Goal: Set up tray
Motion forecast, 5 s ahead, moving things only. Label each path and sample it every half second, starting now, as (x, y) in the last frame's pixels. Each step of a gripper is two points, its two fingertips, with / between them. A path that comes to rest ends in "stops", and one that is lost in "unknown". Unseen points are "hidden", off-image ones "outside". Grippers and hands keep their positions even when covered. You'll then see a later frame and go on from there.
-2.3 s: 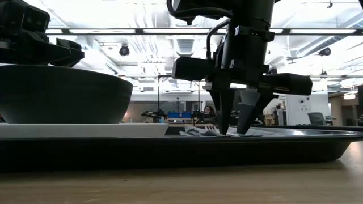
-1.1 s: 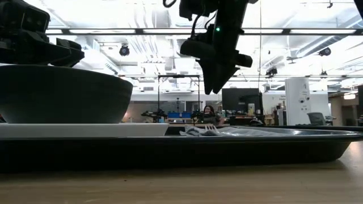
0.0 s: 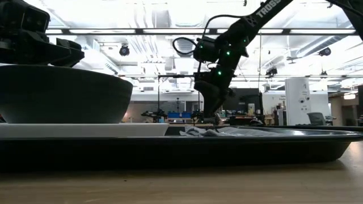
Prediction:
robot's right gripper: (204, 116)/(208, 115) (208, 115)/(212, 114) (214, 119)/(217, 119) (218, 122)/(221, 122) (223, 124)/(225, 125) (226, 127)/(228, 127) (231, 125)/(234, 126) (233, 137)/(235, 138) (233, 136)/(234, 136) (229, 133)/(230, 133) (218, 116)/(220, 116)

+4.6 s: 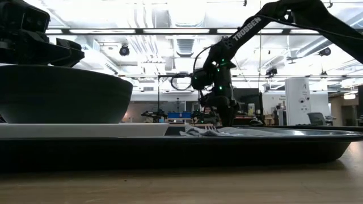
spoon with teal handle: hidden (205, 112) (198, 103) (195, 99) (195, 100) (199, 110) (202, 118) (206, 124) (210, 131) stops
robot's right gripper: (227, 131)/(228, 131) (217, 115)/(219, 115) (209, 107)/(211, 108) (203, 104)/(206, 105) (194, 97)/(198, 98) (189, 104)/(195, 106) (198, 123)/(205, 124) (208, 128)/(215, 129) (205, 127)/(220, 130) (200, 126)/(223, 130) (202, 127)/(222, 129)

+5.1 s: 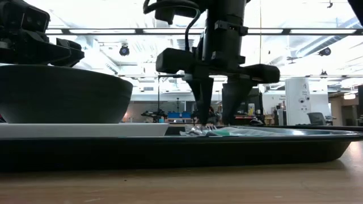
silver table knife: hidden hidden hidden hidden hidden hidden hidden (241, 124) (240, 119) (258, 112) (266, 108)
robot's right gripper: (205, 124)/(223, 125) (217, 105)/(228, 103) (241, 107)/(248, 103) (252, 117)/(259, 116) (250, 121)/(256, 122) (255, 136)/(260, 136) (258, 137)/(258, 137) (257, 132)/(258, 132) (250, 122)/(251, 122) (262, 121)/(264, 121) (270, 112)/(273, 112)

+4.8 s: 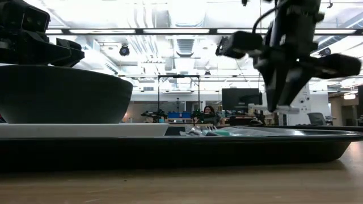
silver table knife: (272, 108) (257, 107) (259, 117) (256, 127) (255, 135) (253, 135) stops
robot's right gripper: (274, 114)/(276, 115) (262, 112)/(265, 112) (259, 120)/(262, 120) (260, 147)/(262, 147) (260, 148)/(263, 148) (248, 147)/(270, 149) (244, 124)/(263, 125) (198, 97)/(215, 103) (171, 53)/(180, 55) (179, 61)/(185, 63) (211, 41)/(211, 46)

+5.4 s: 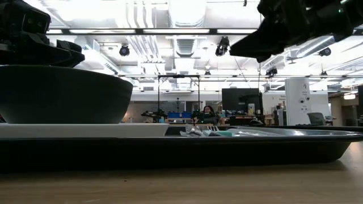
robot's right gripper: (229, 49)/(227, 53) (251, 49)/(248, 52) (273, 35)/(268, 39) (283, 38)/(278, 42) (288, 55)/(283, 56) (287, 58)/(282, 59) stops

